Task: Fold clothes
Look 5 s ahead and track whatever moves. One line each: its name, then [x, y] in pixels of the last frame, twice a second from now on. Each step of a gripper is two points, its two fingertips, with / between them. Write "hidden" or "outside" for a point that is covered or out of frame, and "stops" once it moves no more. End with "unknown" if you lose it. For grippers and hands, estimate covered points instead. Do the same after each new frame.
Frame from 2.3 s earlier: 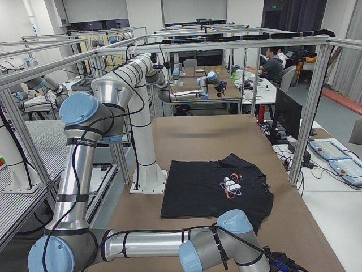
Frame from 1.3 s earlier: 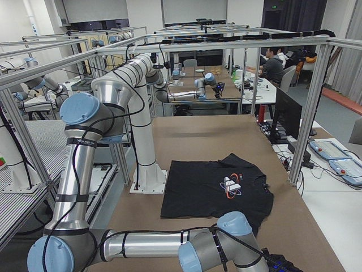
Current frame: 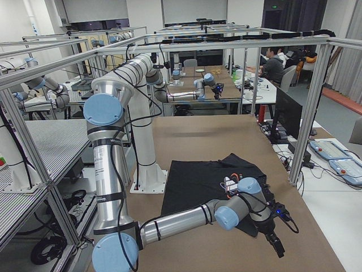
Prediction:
right gripper: [281, 257]/[283, 252] [272, 252]/[274, 246] [263, 246]/[264, 240] [257, 243]/[257, 236] [256, 243]/[256, 236] [256, 240]/[256, 236] [257, 234]/[257, 232] [255, 222]/[255, 221] [249, 207]/[249, 206] [247, 202]/[247, 200] [247, 197]/[247, 195]

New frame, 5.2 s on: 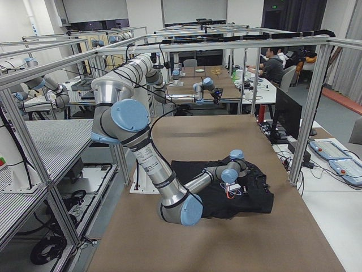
left gripper: [218, 104]/[215, 104] [217, 105]/[215, 105] [221, 113]/[219, 113] [226, 124]/[225, 123] [231, 135]/[230, 134] [232, 146]/[232, 144] [232, 150]/[232, 149] [232, 153]/[232, 151] stops
right gripper: [246, 195]/[246, 193] [242, 192]/[242, 190] [240, 191]/[240, 189] [237, 189]/[237, 187] [235, 188]/[235, 185] [235, 189]/[235, 187] [235, 190]/[235, 187] [234, 191]/[234, 188] [234, 191]/[234, 188] [236, 193]/[236, 190] [236, 195]/[237, 191]

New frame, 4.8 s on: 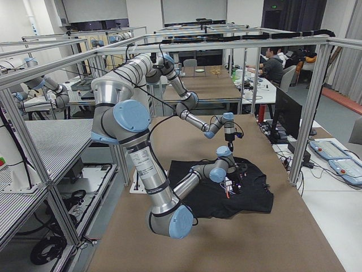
left gripper: [232, 152]/[231, 151] [231, 156]/[231, 156] [231, 161]/[230, 160] [228, 165]/[227, 164] [211, 164]/[210, 162] [197, 163]/[196, 161] [192, 163]/[191, 161] [187, 163]/[187, 161] stops
right gripper: [236, 194]/[237, 190] [236, 196]/[237, 193] [236, 199]/[237, 195] [232, 201]/[233, 198] [203, 203]/[205, 200] [178, 207]/[180, 204] [166, 213]/[168, 209] [155, 218]/[157, 215] [158, 218]/[160, 216] [159, 216]/[160, 213] [160, 213]/[160, 211]

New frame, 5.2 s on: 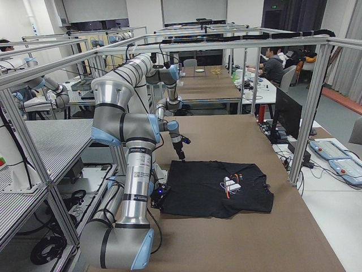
black printed T-shirt: [216, 189] [216, 189] [216, 189] [216, 189] [216, 189] [216, 189] [216, 188] [217, 188] [225, 188] [231, 188] [235, 188]
left gripper: [184, 163]/[183, 161] [179, 163]/[179, 161] [175, 163]/[175, 161] [172, 163]/[171, 161] [173, 162]/[172, 161] [176, 158]/[175, 158] [178, 155]/[178, 154] [183, 151]/[182, 151] [204, 147]/[204, 146] [212, 144]/[212, 144] [221, 144]/[221, 144]
right gripper: [160, 211]/[161, 210] [160, 211]/[160, 209] [160, 211]/[160, 209] [159, 210]/[160, 209] [159, 210]/[160, 209] [162, 206]/[163, 204] [166, 201]/[167, 199] [171, 196]/[172, 194] [202, 196]/[203, 194] [221, 196]/[221, 195] [237, 199]/[237, 197]

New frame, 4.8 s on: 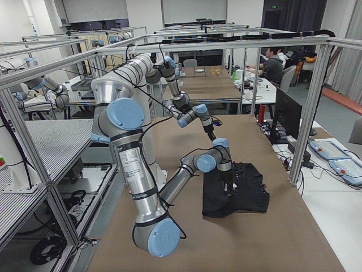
black printed T-shirt: [234, 188] [236, 188] [238, 188] [240, 188] [243, 190] [243, 191] [243, 191] [243, 191] [235, 193] [222, 195] [210, 197]
left gripper: [215, 143]/[215, 142] [228, 146]/[227, 146] [239, 150]/[239, 149] [244, 154]/[243, 154] [246, 156]/[246, 156] [248, 156]/[247, 155] [248, 154]/[247, 153] [249, 152]/[247, 151] stops
right gripper: [230, 197]/[230, 195] [245, 202]/[246, 200] [259, 207]/[260, 205] [263, 210]/[263, 209] [267, 209]/[268, 206] [257, 211]/[258, 208] [240, 215]/[241, 212] [223, 219]/[224, 217] [209, 215]/[210, 213] [197, 205]/[198, 203] [185, 196]/[186, 194]

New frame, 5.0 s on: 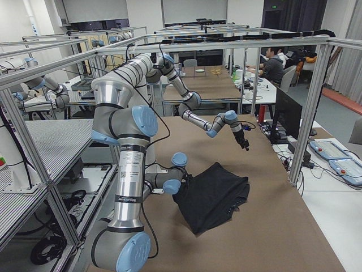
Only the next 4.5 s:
black printed T-shirt: [209, 197] [204, 198] [198, 198] [196, 198] [196, 198] [196, 198] [196, 198] [202, 194] [210, 189] [217, 184]
left gripper: [248, 150]/[246, 150] [235, 154]/[233, 153] [222, 158]/[219, 157] [216, 162]/[213, 161] [217, 166]/[215, 165] [217, 166]/[214, 166] [215, 166]/[213, 166] [222, 164]/[221, 163] [232, 161]/[231, 160] [241, 158]/[240, 157]
right gripper: [184, 196]/[186, 194] [185, 192]/[186, 191] [185, 189]/[186, 188] [185, 188]/[187, 186] [185, 188]/[187, 186] [186, 187]/[187, 185] [186, 186]/[188, 184] stops

